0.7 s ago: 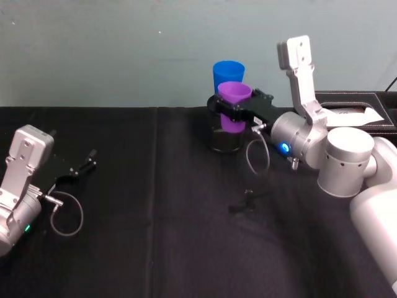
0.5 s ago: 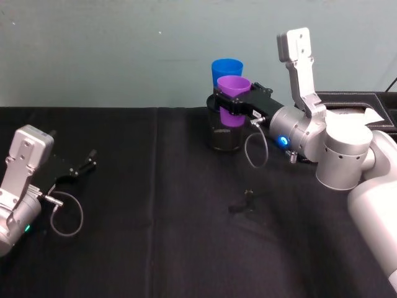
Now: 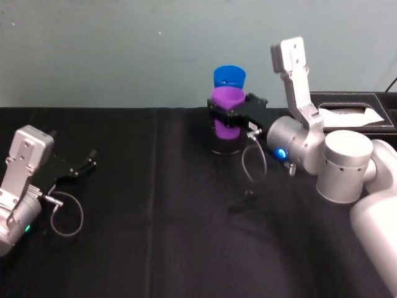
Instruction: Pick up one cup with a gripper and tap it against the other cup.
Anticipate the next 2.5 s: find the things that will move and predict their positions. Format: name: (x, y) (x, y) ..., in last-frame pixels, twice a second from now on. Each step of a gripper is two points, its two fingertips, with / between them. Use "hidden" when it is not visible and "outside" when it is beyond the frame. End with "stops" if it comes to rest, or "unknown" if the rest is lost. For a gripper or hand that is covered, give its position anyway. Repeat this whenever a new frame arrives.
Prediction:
purple plastic cup: (228, 112) (234, 156) (233, 167) (233, 178) stops
robot's right gripper: (210, 103)/(234, 94) (216, 149)/(240, 139) (214, 170)/(240, 158) (221, 142)/(256, 128) (270, 118)/(307, 113) (271, 120)/(307, 116)

